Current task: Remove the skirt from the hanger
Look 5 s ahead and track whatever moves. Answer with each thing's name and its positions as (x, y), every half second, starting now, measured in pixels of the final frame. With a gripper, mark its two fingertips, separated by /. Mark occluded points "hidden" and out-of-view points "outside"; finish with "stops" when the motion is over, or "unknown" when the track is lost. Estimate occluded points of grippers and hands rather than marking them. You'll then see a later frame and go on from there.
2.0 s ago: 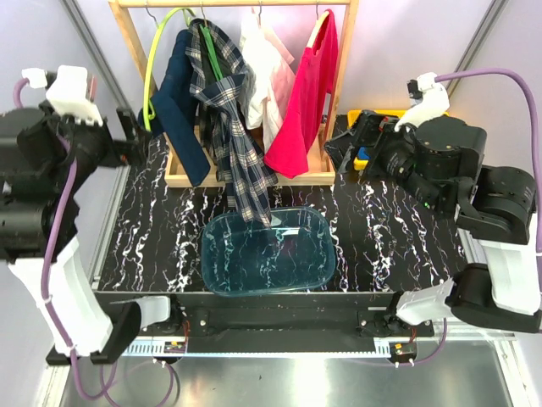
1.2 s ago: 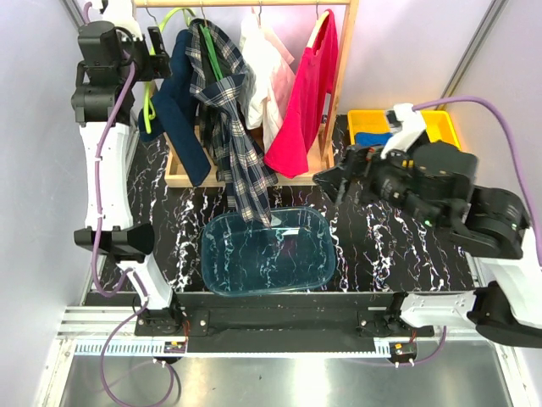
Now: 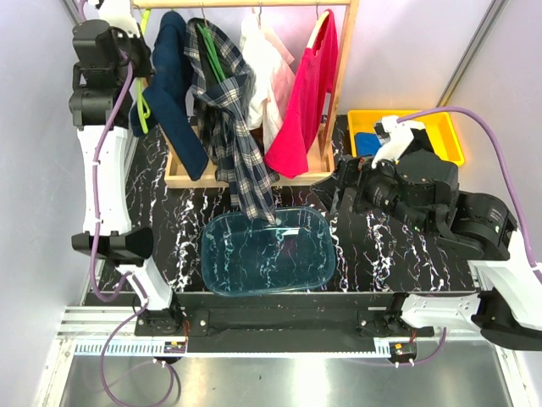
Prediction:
blue denim skirt: (169, 97) (164, 134) (159, 167) (170, 174) (192, 179) (193, 167) (189, 168) (192, 164) (199, 169) (222, 178) (273, 197)
lime green hanger: (152, 58) (140, 94) (131, 121) (144, 127) (142, 131) (145, 125) (148, 123) (150, 120) (159, 126) (170, 135) (177, 142)
robot's left gripper: (143, 48)/(147, 48) (134, 93)/(138, 94) (114, 128)/(119, 131) (130, 136)/(135, 139) (108, 161)/(114, 164) (117, 150)/(123, 153) (122, 152)/(128, 155) (117, 143)/(123, 146) (128, 149)/(133, 153) (132, 153)/(137, 156) (128, 144)/(133, 146)
robot's right gripper: (313, 187)/(346, 179) (313, 186)/(345, 179) (286, 184)/(316, 174) (266, 184)/(291, 174) (249, 181)/(267, 178) (238, 174)/(244, 173) (240, 170)/(244, 166) (260, 180)/(274, 175) (253, 165)/(270, 161) (265, 149)/(265, 149) (420, 188)/(420, 188)

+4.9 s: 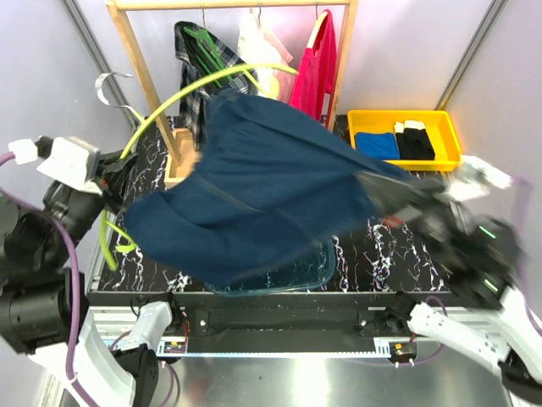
blue denim skirt: (254, 188) (334, 224) (334, 214) (306, 203) (314, 219) (290, 223) (279, 252) (281, 252) (281, 254) stops
lime green hanger: (182, 144) (162, 136) (148, 155) (144, 200) (135, 248) (129, 254) stops
teal transparent bin: (268, 251) (277, 250) (285, 251) stops
robot's left gripper: (130, 148)/(134, 150) (102, 129)/(107, 131) (94, 163)/(98, 164) (109, 212)/(111, 212) (118, 226)/(135, 228) (100, 213)/(141, 216) (95, 150)/(142, 157) (154, 106)/(193, 120) (159, 97)/(198, 112) (158, 96)/(198, 110) (189, 73)/(227, 82)
robot's right gripper: (361, 169)/(361, 169) (423, 192)/(423, 192) (325, 132)/(325, 132) (310, 146)/(310, 146) (281, 155)/(281, 155) (277, 169)/(277, 169) (281, 219)/(305, 209) (319, 261)/(350, 257) (288, 204)/(314, 202) (264, 260)/(289, 259) (263, 209)/(285, 201)

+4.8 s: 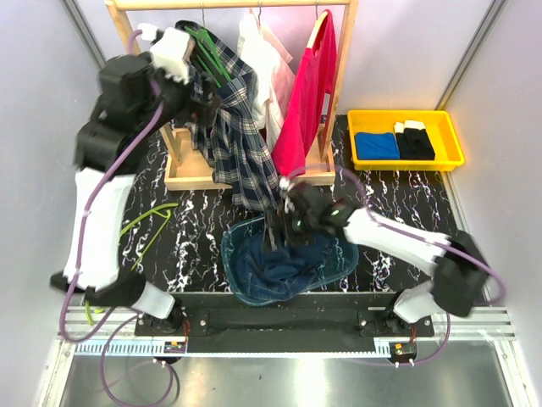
navy plaid skirt: (227, 119) (221, 118) (216, 117) (212, 118) (208, 120) (202, 124) (195, 130) (177, 164) (191, 215) (228, 242) (250, 235)
dark green hanger: (210, 53) (202, 50) (195, 48) (192, 47) (194, 47) (187, 51) (177, 56) (170, 104) (174, 176) (193, 217) (214, 199)
robot's left gripper: (182, 87)/(219, 100) (188, 59)/(226, 60) (183, 61)/(218, 58) (158, 61)/(185, 58) (169, 69)/(205, 67) (190, 66)/(191, 66) (175, 55)/(176, 55) (152, 121)/(153, 121) (143, 206)/(144, 208) (150, 232)/(151, 234) (176, 209)/(176, 211)
robot's right gripper: (264, 249)/(288, 245) (312, 207)/(323, 196) (321, 212)/(333, 205) (321, 209)/(335, 204) (337, 210)/(350, 206) (335, 211)/(349, 208) (324, 210)/(340, 207) (309, 197)/(328, 193) (288, 166)/(314, 147) (330, 200)/(349, 163) (312, 215)/(324, 183)

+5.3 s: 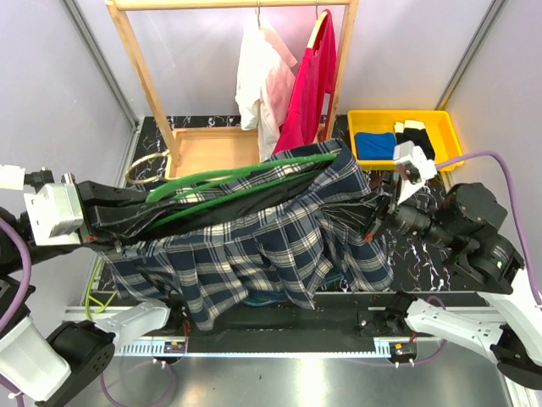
navy plaid skirt: (258, 233) (292, 222) (245, 207) (280, 152) (341, 187) (324, 199) (320, 215) (296, 251) stops
dark green hanger: (222, 188) (208, 94) (86, 34) (134, 71) (122, 146) (144, 248) (151, 267) stops
robot's left gripper: (176, 193)/(177, 194) (163, 149)/(165, 150) (104, 23)/(105, 25) (138, 97)/(140, 98) (101, 203)/(102, 204) (136, 255)/(137, 255) (140, 261)/(152, 275) (99, 164)/(140, 183) (92, 108)/(142, 126) (102, 104)/(150, 122) (108, 105)/(155, 123)
robot's right gripper: (322, 203)/(322, 203) (375, 200)/(375, 200) (271, 167)/(271, 167) (285, 83)/(285, 83) (338, 110)/(338, 110) (329, 126)/(329, 126) (293, 162)/(293, 162) (289, 225)/(289, 225) (267, 264)/(287, 251) (279, 203)/(307, 188) (256, 249)/(268, 248)

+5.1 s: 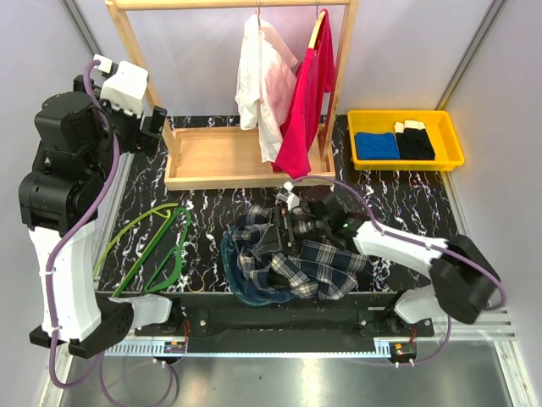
white pleated skirt: (266, 83) (266, 83) (266, 83) (266, 83) (266, 83) (268, 85) (265, 88) (262, 86) (258, 83) (256, 85) (236, 87)
pink hanger: (261, 42) (261, 42) (261, 42) (261, 42) (261, 42) (260, 43) (255, 44) (254, 42) (254, 41) (253, 40) (222, 38)
robot's left gripper: (109, 106)/(155, 124) (121, 110)/(166, 126) (218, 70)/(252, 83) (195, 23)/(234, 30) (259, 26)/(295, 33) (255, 49)/(292, 56) (211, 60)/(248, 64) (223, 40)/(260, 44) (219, 33)/(249, 37) (233, 37)/(250, 41) (203, 26)/(223, 31)
robot's right gripper: (256, 253)/(269, 256) (254, 260)/(266, 260) (282, 209)/(290, 190) (289, 224)/(302, 213) (293, 224)/(306, 212) (305, 226)/(318, 215) (305, 225)/(319, 215) (308, 227)/(322, 218) (318, 228)/(330, 220) (318, 229)/(332, 221) (311, 229)/(326, 222)

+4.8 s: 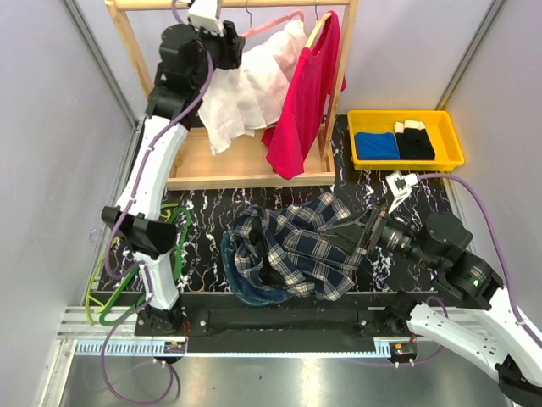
white pleated skirt: (254, 86) (214, 88) (227, 116) (234, 125) (236, 134) (256, 149) (355, 234) (376, 251) (374, 218) (331, 209) (274, 214)
pink hanger: (250, 41) (187, 34) (201, 67) (211, 73) (218, 87) (217, 90) (213, 81) (201, 93) (161, 138) (122, 196) (110, 222)
robot's left gripper: (225, 35)/(243, 39) (154, 18)/(178, 25) (153, 51)/(176, 59) (170, 60)/(190, 67) (176, 75)/(195, 83) (174, 79)/(194, 88) (167, 64)/(190, 72) (167, 69)/(190, 76) (123, 125)/(147, 127) (104, 190)/(127, 189) (106, 212)/(126, 215)
robot's right gripper: (318, 230)/(331, 222) (305, 226)/(321, 219) (283, 191)/(294, 184) (265, 171)/(272, 165) (259, 160)/(264, 154) (252, 162)/(252, 162) (452, 226)/(452, 226) (366, 196)/(366, 196) (355, 141)/(355, 141) (317, 98)/(317, 98) (261, 146)/(261, 146)

